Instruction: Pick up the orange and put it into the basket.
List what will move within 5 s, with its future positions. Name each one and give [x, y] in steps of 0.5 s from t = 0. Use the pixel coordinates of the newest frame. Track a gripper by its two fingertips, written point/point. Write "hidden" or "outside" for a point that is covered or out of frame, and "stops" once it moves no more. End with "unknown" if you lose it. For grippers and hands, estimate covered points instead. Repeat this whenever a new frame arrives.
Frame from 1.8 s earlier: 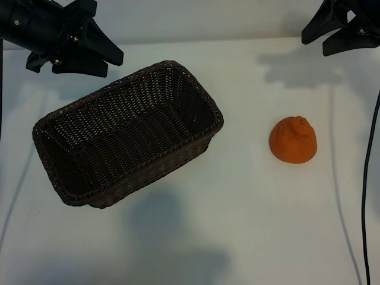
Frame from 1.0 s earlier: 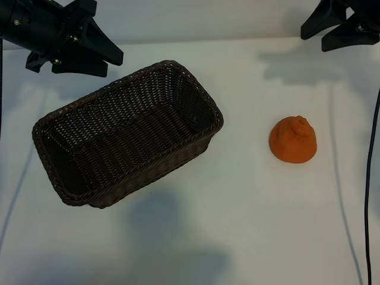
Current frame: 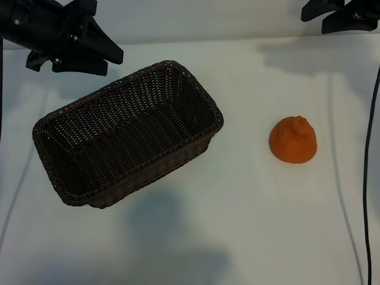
robot's left gripper: [108, 70]/[123, 58] [108, 70]/[123, 60] [97, 63]/[112, 51] [3, 48]/[26, 36] [1, 137]/[26, 125] outside/[10, 144] outside/[16, 134] [3, 151]/[27, 137] [18, 151]/[40, 137] [43, 156]/[62, 142] [53, 174]/[70, 161]
robot's right gripper: [305, 15]/[323, 27] [306, 17]/[322, 27] [309, 21]/[319, 26] [314, 25]/[327, 29] stops

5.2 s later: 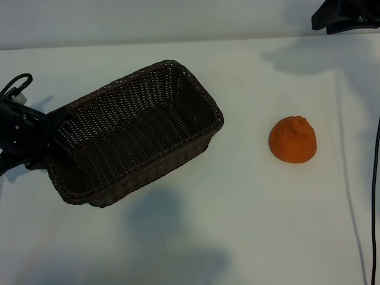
dark brown wicker basket: [128, 133] [128, 132] [128, 89] [125, 87] [122, 84] [124, 79] [135, 76] [168, 102] [176, 110] [182, 112] [189, 115]
robot's left gripper: [60, 169]/[68, 163] [62, 168]/[68, 164] [51, 122]/[58, 117] [42, 92]/[49, 87] [42, 91]/[49, 88] [42, 91]/[49, 88] [57, 91]/[63, 87] [101, 111]/[108, 109] [102, 113]/[108, 111] [111, 116]/[117, 114] [123, 114]/[129, 112]

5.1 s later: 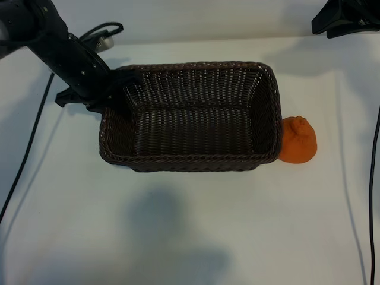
dark brown wicker basket: [191, 116] [193, 118] [191, 123] [195, 122] stops
robot's left gripper: [124, 118]/[130, 117] [127, 120]/[133, 118] [126, 124]/[132, 122] [128, 125]/[134, 123] [127, 125]/[139, 121] [122, 121]/[144, 115] [106, 105]/[128, 97] [75, 67]/[100, 60] [69, 54]/[95, 47] [65, 73]/[91, 67] [62, 100]/[87, 94]

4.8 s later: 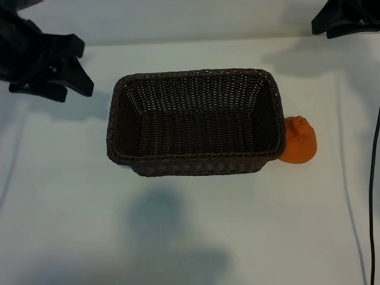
robot's left gripper: [64, 95]/[90, 89] [72, 124]/[96, 117] [80, 120]/[102, 112] [80, 118]/[102, 111] [80, 113]/[102, 107] stops
robot's right gripper: [315, 28]/[328, 32] [315, 28]/[328, 32] [315, 28]/[328, 32] [316, 24]/[329, 28] [321, 42]/[349, 44] [329, 53]/[355, 54] [321, 75]/[345, 77] [310, 94]/[333, 94] [314, 112]/[337, 111] [310, 126]/[333, 126] [300, 127]/[323, 129]

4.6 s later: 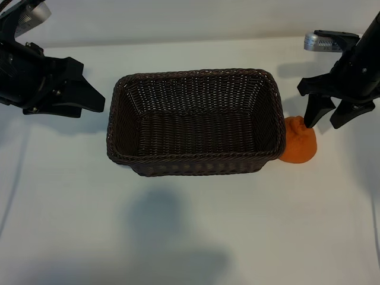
orange: [293, 140] [293, 139] [294, 138] [299, 130] [308, 114] [314, 93] [317, 71] [282, 75] [233, 81] [211, 88] [211, 101]
robot's right gripper: [309, 125]/[332, 126] [299, 129]/[321, 130] [295, 135]/[312, 136] [302, 136]/[306, 136] [309, 112]/[313, 112] [343, 77]/[347, 77] [336, 60]/[340, 60] [293, 70]/[297, 70] [238, 72]/[242, 71] [212, 86]/[216, 86] [214, 92]/[218, 92]

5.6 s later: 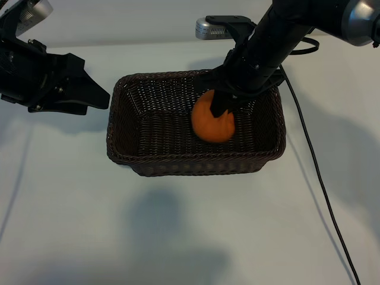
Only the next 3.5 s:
orange: [213, 116] [215, 121] [216, 125] stops
robot's right gripper: [214, 113]/[217, 113] [203, 109]/[220, 107] [203, 115]/[222, 113] [213, 115]/[232, 111] [224, 94]/[244, 88] [276, 70]/[293, 69] [327, 46]/[342, 48] [335, 33]/[351, 34]

